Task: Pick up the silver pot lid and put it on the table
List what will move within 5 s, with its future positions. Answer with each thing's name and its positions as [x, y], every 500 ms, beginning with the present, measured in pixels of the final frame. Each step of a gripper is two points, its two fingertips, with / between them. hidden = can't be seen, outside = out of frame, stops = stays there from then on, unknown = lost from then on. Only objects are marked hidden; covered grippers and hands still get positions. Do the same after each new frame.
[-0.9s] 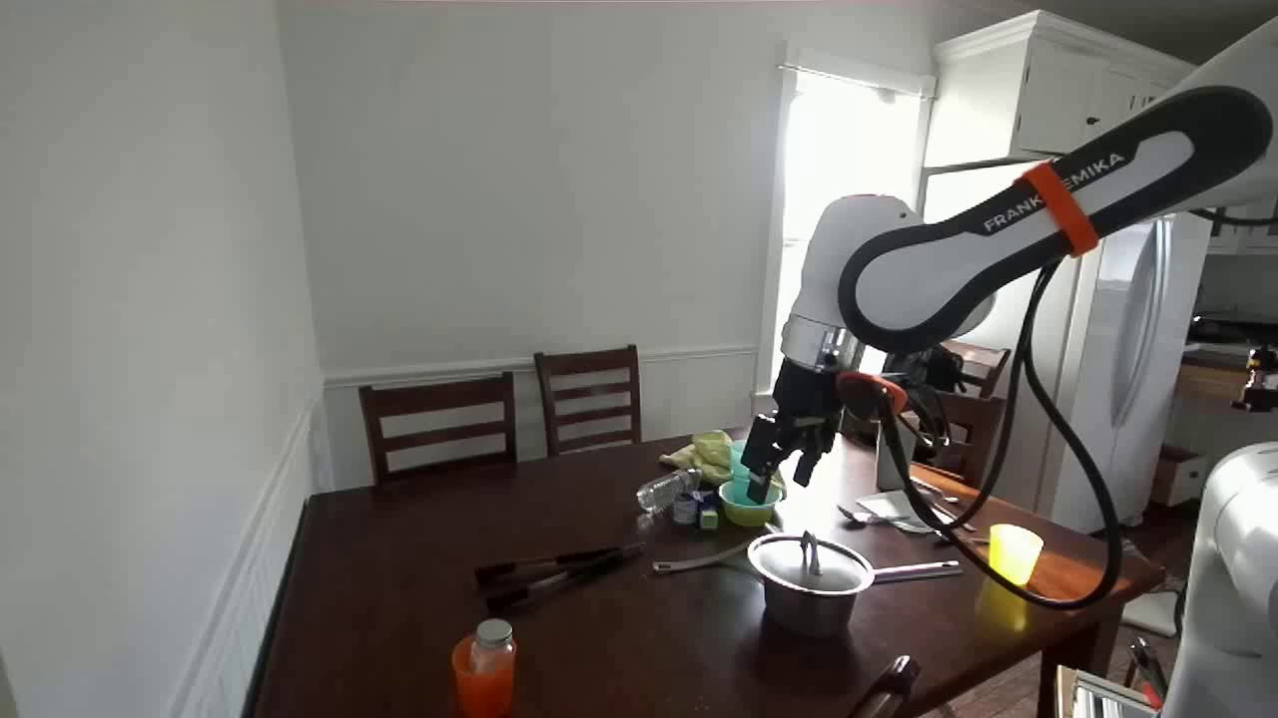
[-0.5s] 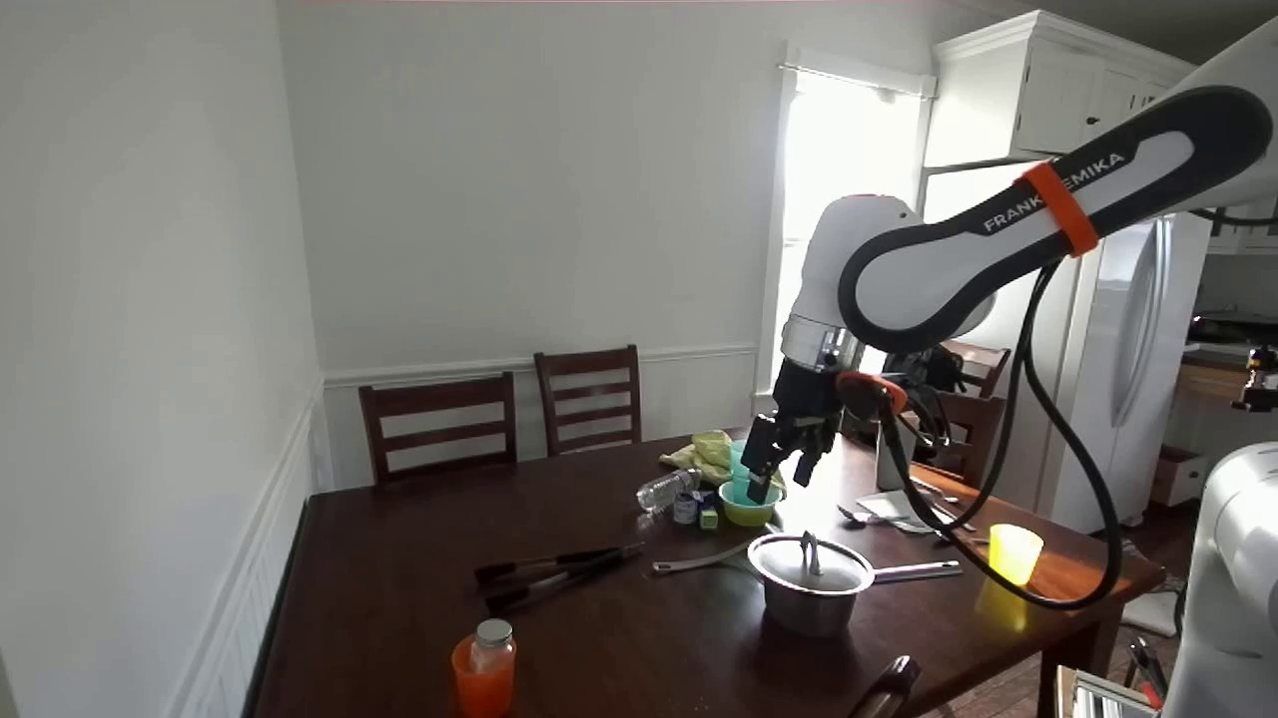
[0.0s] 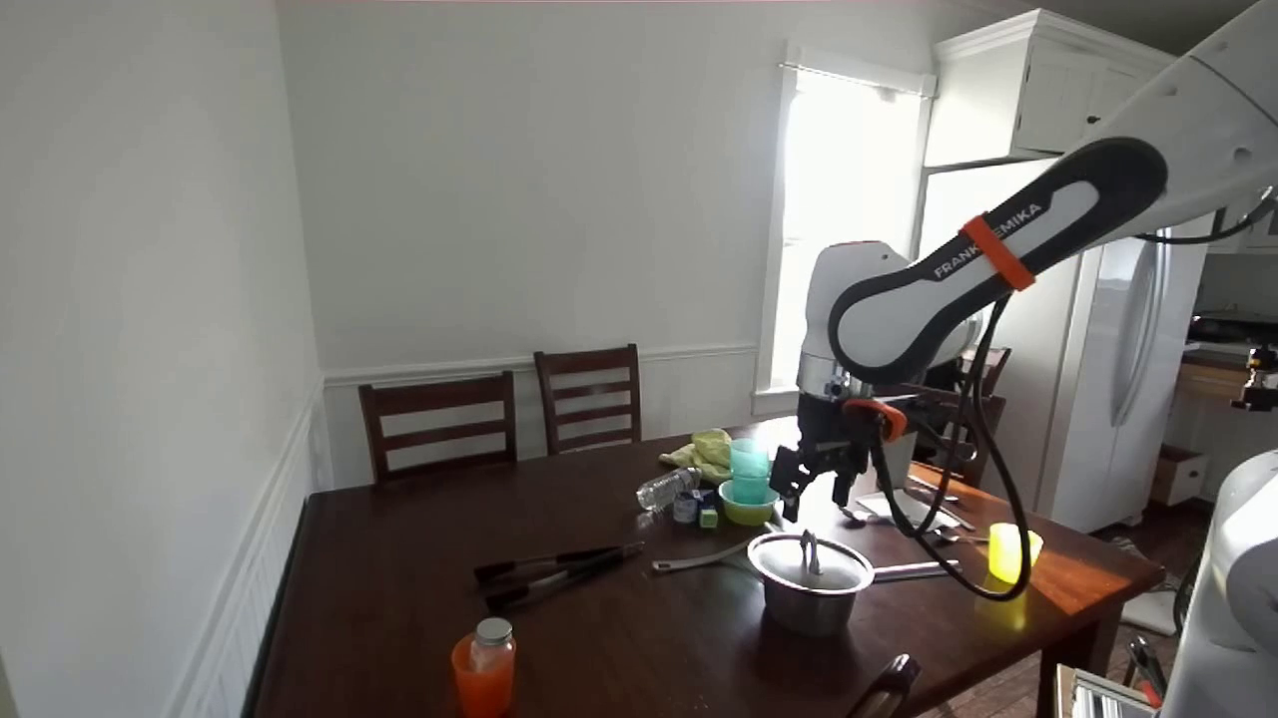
silver pot lid: [811, 562] [811, 562] [811, 562] [811, 562] [811, 562] [811, 559] [821, 550] [846, 535] [872, 521] [882, 530] [888, 549]
gripper: [835, 502]/[789, 517] [857, 522]/[806, 532] [839, 531]/[787, 536] [832, 539]/[783, 545] [820, 548]/[793, 552] [813, 551]/[805, 552] [822, 531]/[815, 532] [872, 502]/[864, 503] [877, 507]/[869, 508] [888, 512]/[880, 512] [897, 548]/[889, 547]

